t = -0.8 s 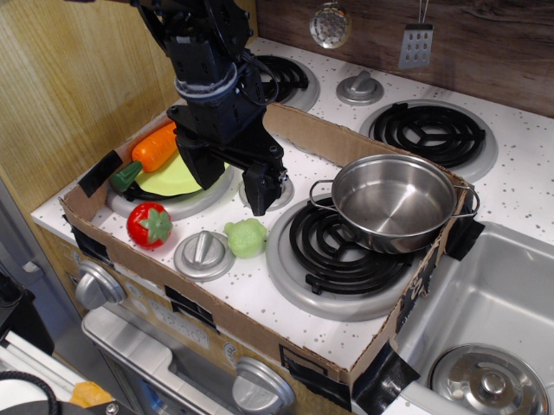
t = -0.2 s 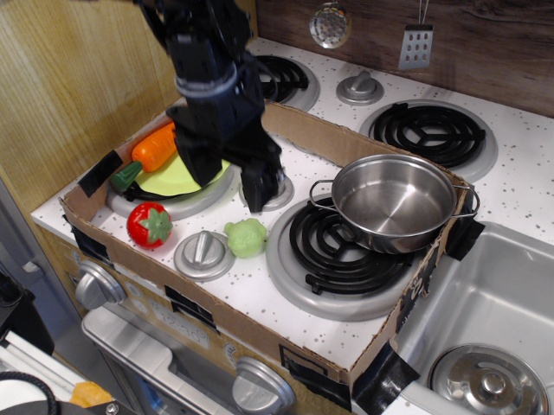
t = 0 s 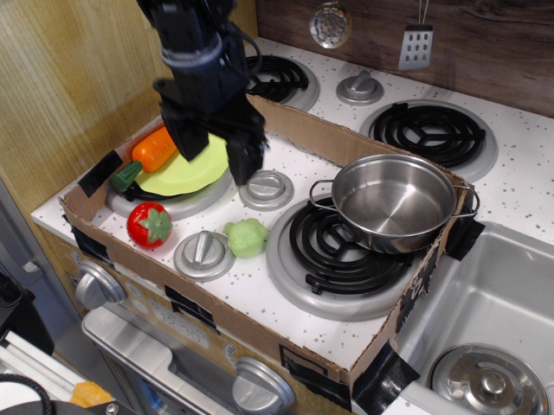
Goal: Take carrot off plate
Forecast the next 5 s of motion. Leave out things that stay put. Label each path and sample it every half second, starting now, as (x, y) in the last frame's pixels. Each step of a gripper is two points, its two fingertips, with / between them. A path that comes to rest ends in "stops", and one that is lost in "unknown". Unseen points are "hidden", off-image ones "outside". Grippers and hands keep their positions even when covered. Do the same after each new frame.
orange toy carrot with green stem: (154, 150) (154, 150) (154, 150) (154, 150) (159, 153) (159, 147) (155, 135) (155, 113) (205, 101) (257, 119) (280, 143)
black robot gripper: (191, 158)/(242, 182) (154, 121)/(202, 146) (138, 126)/(185, 149) (139, 137)/(183, 158) (144, 150)/(185, 170) (144, 149)/(181, 167) (141, 138)/(174, 154) (141, 115)/(174, 130) (186, 109)/(227, 114) (233, 129)/(279, 127) (257, 152)/(302, 150)

